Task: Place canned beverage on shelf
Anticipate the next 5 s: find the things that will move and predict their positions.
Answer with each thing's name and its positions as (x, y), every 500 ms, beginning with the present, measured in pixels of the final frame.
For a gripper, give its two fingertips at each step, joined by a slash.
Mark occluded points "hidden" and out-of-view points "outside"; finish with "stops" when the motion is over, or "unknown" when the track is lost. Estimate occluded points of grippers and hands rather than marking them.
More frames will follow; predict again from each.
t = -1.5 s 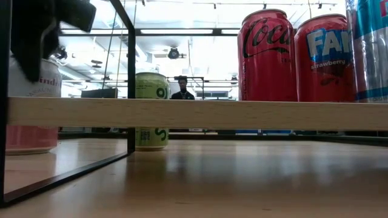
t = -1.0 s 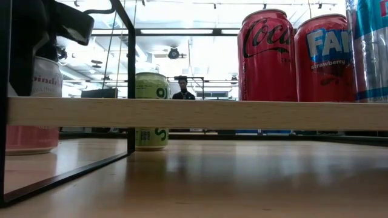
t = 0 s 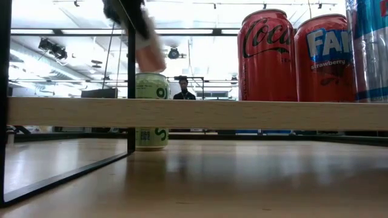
pink and white Spindrift can: (145, 41) (168, 27) (191, 13) (206, 9) (226, 14) (235, 18) (236, 26) (239, 32) (250, 31) (263, 28) (273, 25)
robot's left gripper: (141, 42)/(147, 39) (183, 16)/outside (189, 21)/outside (211, 8)/outside (218, 14)/outside (231, 19)/outside (232, 27)/outside (237, 27)/outside (235, 39)/(219, 5) (231, 48)/(211, 12) (224, 39)/outside

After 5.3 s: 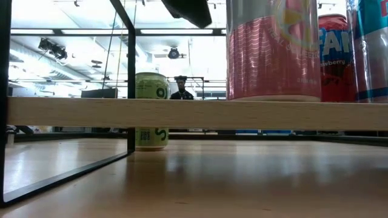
pink and white Spindrift can: (273, 25) (281, 24) (289, 24) (301, 24) (310, 25) (314, 25) stops
robot's left gripper: (207, 26)/outside outside outside outside outside (265, 9)/outside (214, 19)/outside (189, 48)/(184, 41) (171, 74)/(177, 63) (158, 93)/(163, 87) (150, 97)/(153, 90)

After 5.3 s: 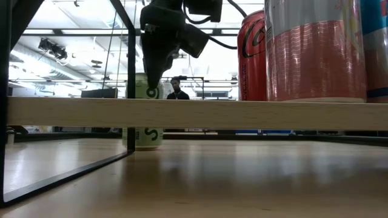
green Sanzo can: (143, 111) (157, 92) (172, 73) (185, 51) (197, 17) (194, 17) (187, 24) (184, 29) (183, 29) (190, 21) (163, 30)
robot's left gripper: (153, 97)/(154, 91) (166, 95)/(162, 90) (186, 66)/(184, 56) (189, 37)/(172, 19) outside (208, 4)/outside outside outside outside outside outside

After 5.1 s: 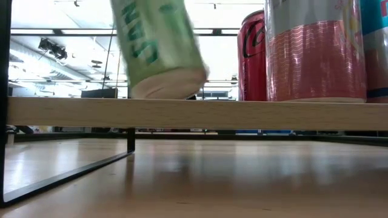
green Sanzo can: (155, 33) (159, 35) (170, 33) (177, 30) (182, 31) (190, 33) (189, 33) (186, 30) (184, 27) stops
robot's left gripper: (182, 0)/outside (185, 8)/outside (197, 6)/outside (209, 1)/outside (200, 11)/outside (209, 10)/(152, 5) (205, 6)/outside outside outside outside outside

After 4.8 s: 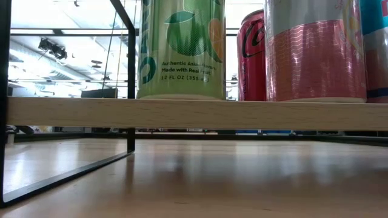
robot's left gripper: outside outside outside outside outside (161, 4)/outside (128, 40)/(125, 32) (111, 66)/(107, 57) (108, 76)/(103, 70) (111, 58)/(107, 47) (111, 59)/(107, 47)
robot's right gripper: outside outside outside outside/(297, 12) outside/(304, 15) (323, 1)/(304, 27) (317, 21)/(302, 43) (306, 35)/(299, 53) (303, 42)/(300, 59) stops

